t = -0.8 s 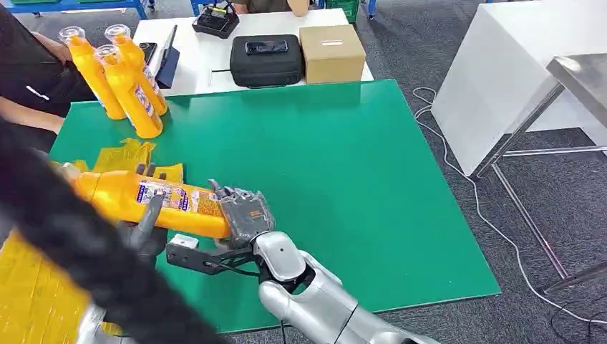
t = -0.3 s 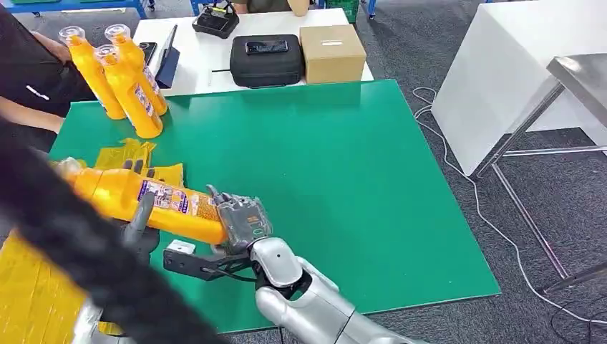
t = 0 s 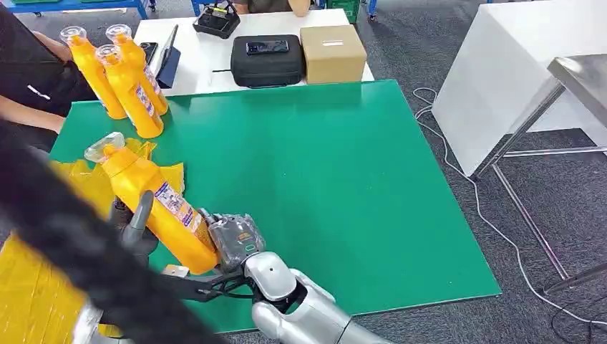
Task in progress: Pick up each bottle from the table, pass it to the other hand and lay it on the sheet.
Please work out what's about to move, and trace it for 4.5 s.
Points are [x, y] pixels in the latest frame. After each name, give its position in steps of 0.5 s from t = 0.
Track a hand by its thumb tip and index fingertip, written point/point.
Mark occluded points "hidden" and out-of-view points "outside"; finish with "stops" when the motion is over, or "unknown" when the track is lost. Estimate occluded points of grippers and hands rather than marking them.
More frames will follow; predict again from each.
orange drink bottle: [158, 208] [152, 210] [133, 207] hidden [30, 198] [68, 204] [99, 231] [108, 250] stops
left robot hand: [149, 192]/[114, 194] [141, 196]/[104, 200] [120, 196]/[83, 200] outside [76, 182]/[24, 169] [110, 205]/[85, 163] [133, 238]/[131, 192] [123, 266]/[127, 217] [123, 267]/[121, 220] [123, 268]/[118, 222]
right robot hand: [193, 251]/[200, 209] [192, 253]/[197, 211] [203, 258]/[198, 207] [265, 228]/[267, 176] [318, 212]/[327, 167] [341, 204]/[358, 171] [345, 207]/[360, 175] [341, 206]/[356, 173] [333, 198]/[344, 159] [328, 194]/[337, 150]
human hand on the left: [74, 121]/[83, 131] [74, 121]/[83, 131] [74, 121]/[83, 131] [74, 121]/[83, 131] [74, 120]/[83, 131] [74, 120]/[83, 130] [32, 69]/[62, 75] [34, 93]/[60, 99] [45, 194]/[48, 205] [52, 255]/[42, 269]

